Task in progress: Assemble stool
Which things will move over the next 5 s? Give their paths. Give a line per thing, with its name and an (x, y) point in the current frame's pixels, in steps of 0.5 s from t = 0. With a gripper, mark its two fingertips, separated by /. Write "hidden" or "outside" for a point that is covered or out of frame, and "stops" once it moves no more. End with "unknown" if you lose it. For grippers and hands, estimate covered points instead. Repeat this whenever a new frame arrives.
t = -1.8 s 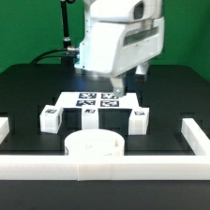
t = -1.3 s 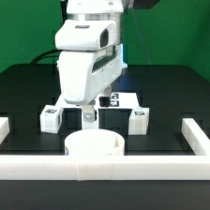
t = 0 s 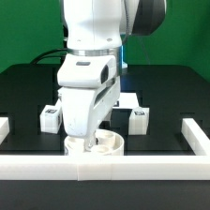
round white stool seat: (94, 146) (100, 146) (89, 146) (112, 147) (134, 147) (157, 147) (167, 147) stops
gripper: (92, 148)/(102, 132) (94, 146)/(100, 137) (96, 140)/(97, 139) (96, 140)/(97, 139) (124, 139)/(124, 138) (159, 140)/(160, 139) (171, 139)/(171, 139) (168, 136)/(170, 130) (147, 126)/(155, 112) (113, 119)/(127, 106) (110, 118)/(133, 108)

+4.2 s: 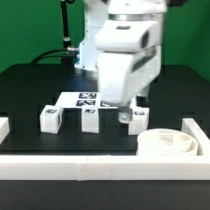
white tagged stool leg: (139, 121) (139, 121) (139, 121) (139, 121) (139, 121) (139, 121) (139, 121) (139, 121) (142, 116) (146, 106) (151, 95)
gripper: (127, 120)/(139, 107) (113, 119)/(128, 107) (109, 116)/(140, 109) (117, 114)/(152, 112) (119, 114)/(153, 113) (122, 116)/(154, 116) (123, 117)/(155, 116) (127, 119)/(155, 119) (133, 118)/(148, 117) (138, 86)/(155, 84) (143, 94)/(161, 92)

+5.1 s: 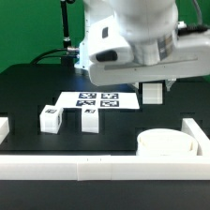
white tagged stool leg: (152, 93) (152, 90) (157, 94) (158, 99) (168, 111) (173, 119) (170, 124) (168, 126) stops
gripper: (143, 93)/(161, 92) (142, 88)/(162, 85) (146, 91)/(167, 89) (147, 93)/(168, 90) (162, 111)/(184, 108) (161, 115)/(182, 112) (159, 118)/(180, 116) (156, 121)/(176, 119) (148, 122)/(186, 118) (147, 104)/(191, 98) (147, 107)/(190, 102)

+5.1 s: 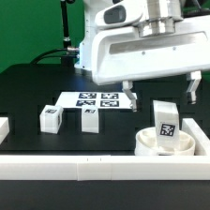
white tagged stool leg: (167, 127) (166, 127) (166, 127) (166, 127) (166, 127) (166, 127) (166, 127) (170, 126) (178, 126) (186, 125) (189, 125)
gripper: (143, 109)/(186, 103) (141, 111)/(183, 105) (141, 111)/(183, 105) (142, 113)/(180, 105) (149, 116)/(167, 107) (174, 121)/(168, 111) (170, 120)/(167, 113) (169, 119)/(175, 114) (170, 120)/(187, 116) (176, 119)/(199, 116) (178, 119)/(199, 118)

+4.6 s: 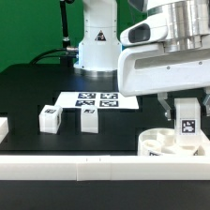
white tagged stool leg: (188, 124) (189, 125) (191, 125) stops
gripper: (177, 119)/(199, 116) (179, 118)/(199, 118) (179, 117)/(204, 119) (178, 110)/outside (180, 113)/outside (188, 113)/(208, 99) (193, 114)/(194, 101) (207, 113)/(180, 103) (204, 117)/(171, 107) (206, 122)/(178, 112) (196, 121)/(181, 114)

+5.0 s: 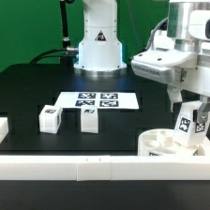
white tagged stool leg: (192, 126) (191, 126) (190, 127) (192, 127) (191, 127) (187, 125) (185, 125) stops
gripper: (196, 121)/(181, 114) (187, 122)/(178, 115) (179, 120)/(187, 114) (182, 119)/(200, 115) (179, 116)/(201, 116) (184, 114)/(201, 117) (186, 113)/(201, 118) (180, 97)/outside (174, 102)/outside (181, 105)/outside (184, 111)/(201, 98)

